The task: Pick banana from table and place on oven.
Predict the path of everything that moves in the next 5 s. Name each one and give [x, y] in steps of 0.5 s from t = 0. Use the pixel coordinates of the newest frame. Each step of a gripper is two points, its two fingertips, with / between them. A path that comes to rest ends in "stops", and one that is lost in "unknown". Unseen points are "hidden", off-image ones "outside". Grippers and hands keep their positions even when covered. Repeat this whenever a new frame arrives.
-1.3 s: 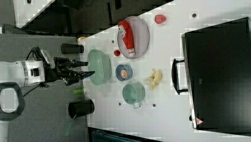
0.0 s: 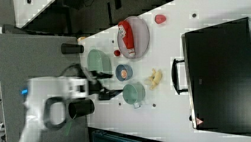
yellow plush peeled banana: [155, 79] [155, 80] [155, 80] [152, 79] [145, 76] [125, 74] [92, 75] [128, 79] [184, 84] [211, 83] [210, 78]
black two-finger robot gripper: [113, 76]/[123, 91] [129, 79]/[139, 91] [145, 82]/[154, 91] [150, 82]/[159, 88] [143, 78]/[151, 83] [123, 77]/[131, 81] [91, 79]/[101, 83] [124, 84]/[136, 89] [179, 90]/[192, 97] [195, 82]/[208, 93] [173, 66]/[184, 84]

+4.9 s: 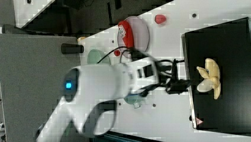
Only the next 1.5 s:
black two-finger robot gripper: [180, 65]/[192, 83] [149, 69]/[160, 86] [117, 74]/[127, 90] [86, 79]/[95, 94]

